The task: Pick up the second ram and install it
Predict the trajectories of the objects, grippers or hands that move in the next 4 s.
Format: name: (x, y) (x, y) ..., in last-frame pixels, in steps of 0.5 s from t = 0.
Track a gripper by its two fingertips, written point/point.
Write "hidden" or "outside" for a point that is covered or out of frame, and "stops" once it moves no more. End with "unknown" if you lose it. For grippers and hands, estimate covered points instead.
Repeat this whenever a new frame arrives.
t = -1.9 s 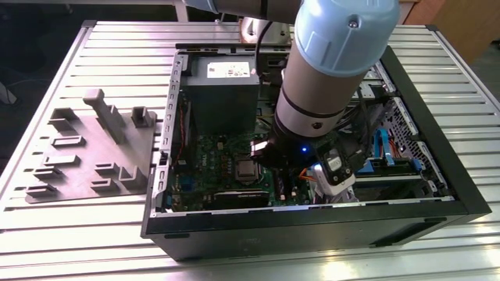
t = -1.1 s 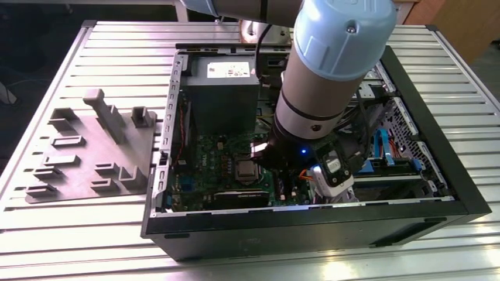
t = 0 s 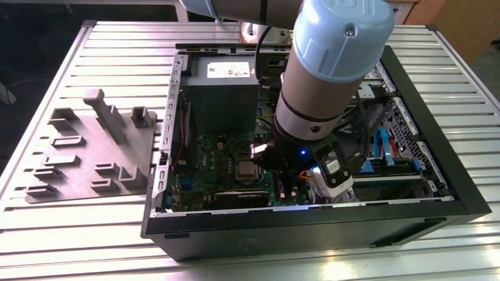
black robot gripper: (277, 178)/(282, 178) (277, 178)/(282, 178) (277, 177)/(282, 177) (278, 173)/(283, 173) (279, 169)/(284, 169) (278, 165)/(284, 165) (278, 161)/(283, 161) (277, 156)/(282, 156) (276, 152)/(281, 152)

